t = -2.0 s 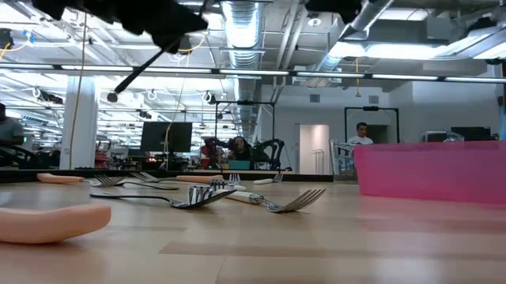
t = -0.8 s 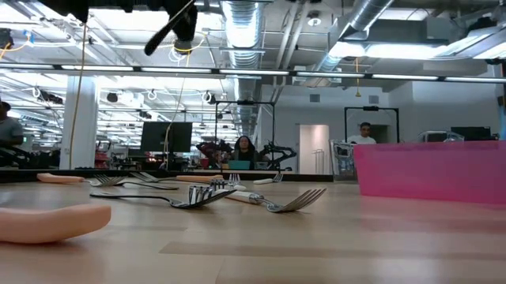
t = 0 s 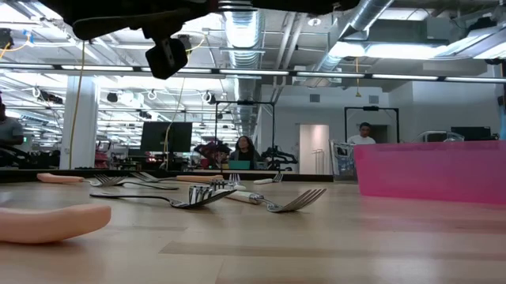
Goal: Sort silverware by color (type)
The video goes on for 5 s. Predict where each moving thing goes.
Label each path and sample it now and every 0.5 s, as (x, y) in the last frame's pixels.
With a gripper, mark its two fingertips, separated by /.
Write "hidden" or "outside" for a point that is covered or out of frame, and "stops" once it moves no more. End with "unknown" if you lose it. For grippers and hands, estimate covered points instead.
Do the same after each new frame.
dark all-metal fork: (163, 15) (164, 13) hidden (167, 12) (180, 17) (180, 18) (180, 21) (199, 52) (297, 67) (411, 58) hidden
robot's left gripper: (205, 8)/(205, 7) (205, 7)/(205, 6) outside (215, 19)/(215, 18) (218, 7)/(218, 5) (219, 7)/(219, 6) (224, 18)/(223, 12) (229, 34)/(222, 2) (229, 56)/(224, 28) (226, 66)/(222, 38) (226, 66)/(222, 38)
robot's right gripper: (255, 4)/(252, 5) outside outside outside outside (251, 3)/(250, 4) (251, 11)/(251, 11) (257, 25)/(257, 25) (337, 40)/(337, 41) outside outside

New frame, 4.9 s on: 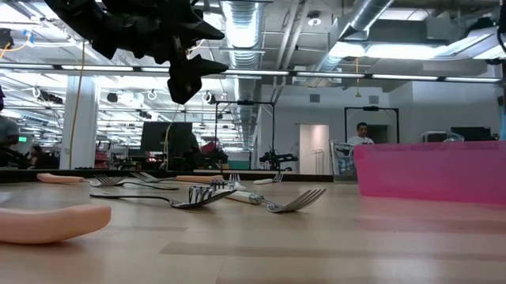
yellow container: hidden hidden hidden (502, 137) (500, 150) (496, 160) stops
robot's left gripper: (226, 66)/(222, 38) (226, 66)/(222, 38) (227, 67)/(224, 40) (229, 72)/(228, 47) (229, 72)/(228, 48) (230, 73)/(229, 49) (230, 73)/(229, 49) (197, 82)/(184, 55) (100, 96)/(64, 67) outside outside
robot's right gripper: outside outside outside outside outside outside outside outside (452, 69)/(453, 81) (394, 67)/(394, 78) (386, 67)/(385, 77)

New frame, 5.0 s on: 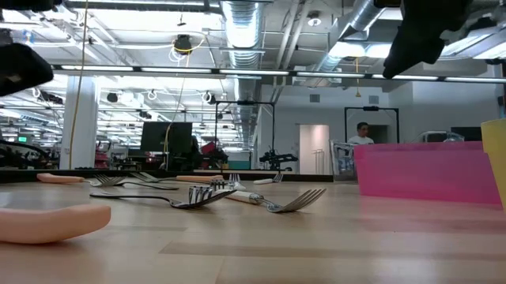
peach-handled fork: (43, 225) (43, 225) (43, 225) (43, 225) (45, 216) (46, 205) (55, 135) (104, 74) (144, 47) (159, 33) (171, 28)
robot's left gripper: outside outside outside outside outside outside outside (115, 62)/(114, 62) (157, 38)/(157, 37) (172, 3)/(172, 2) (178, 30)/(178, 29)
robot's right gripper: (386, 67)/(385, 77) (386, 68)/(386, 77) (387, 68)/(386, 78) (387, 68)/(387, 78) (387, 68)/(387, 78) (387, 68)/(386, 78) (386, 68)/(386, 78) (363, 77)/(365, 85) (303, 34)/(306, 44) (236, 9)/(240, 21) outside/(228, 10)

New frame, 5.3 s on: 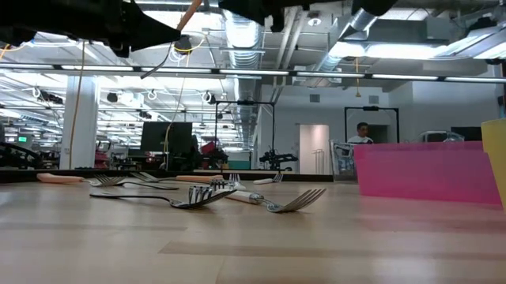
peach-handled fork: (176, 34) (177, 33) (177, 36) (176, 39) (185, 35) (192, 35) (185, 133) (181, 173) (172, 177) stops
robot's left gripper: (179, 37)/(179, 36) (180, 36)/(180, 35) (182, 36)/(183, 36) (183, 35)/(183, 35) (185, 33)/(185, 33) (184, 37)/(184, 37) (184, 39)/(184, 39) (181, 71)/(181, 71) (170, 115)/(175, 111) (165, 134)/(174, 130) (174, 161)/(183, 161)
robot's right gripper: outside/(220, 3) outside/(211, 6) (196, 0)/(209, 16) (200, 6)/(208, 16) (206, 13)/(206, 13) (202, 46)/(209, 50) (194, 44)/(203, 54) (212, 91)/(219, 95) (219, 105)/(225, 109) stops

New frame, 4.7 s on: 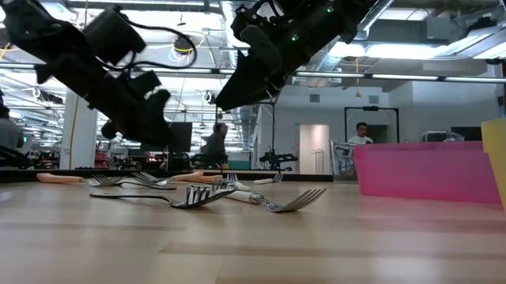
peach-handled fork: (172, 177) (172, 177) (174, 155) (177, 132) (179, 109) (170, 94) (162, 79) (171, 74) (191, 75) (212, 76) (220, 77)
robot's left gripper: (168, 149)/(177, 147) (170, 177)/(180, 179) (171, 190)/(173, 191) (179, 181)/(180, 181) (190, 107)/(191, 107) (193, 37)/(193, 36) (172, 63)/(171, 63) (174, 87)/(173, 88) (202, 82)/(202, 83) (212, 81)/(211, 83) (216, 76)/(215, 78)
robot's right gripper: (217, 102)/(223, 106) (220, 106)/(226, 110) (220, 106)/(226, 111) (214, 98)/(222, 104) (207, 71)/(215, 82) (192, 37)/(201, 51) (252, 112)/(255, 118) (273, 50)/(276, 61) (263, 53)/(263, 67) (254, 68)/(257, 79) (246, 79)/(250, 90)

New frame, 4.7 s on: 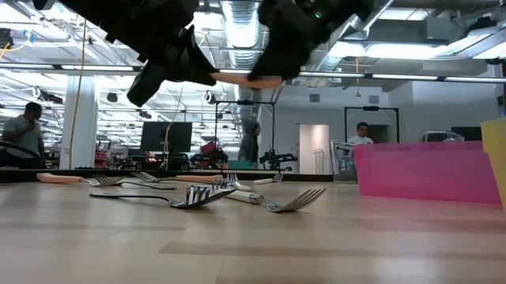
peach-handled fork: (220, 77) (221, 77) (222, 77) (239, 71) (260, 64) (306, 61) (355, 72) (413, 93) (435, 97) (454, 100) (470, 126)
robot's left gripper: (215, 77)/(214, 79) (216, 76)/(216, 78) (216, 76)/(216, 78) (223, 65)/(221, 77) (207, 23)/(208, 32) outside outside outside outside outside outside
robot's right gripper: (250, 80)/(254, 90) (247, 80)/(250, 89) (248, 82)/(249, 85) (248, 82)/(249, 86) (261, 80)/(262, 84) (327, 61)/(328, 66) (380, 69)/(381, 74) (437, 91)/(439, 95) (477, 91)/(479, 96) (488, 95)/(490, 100) outside

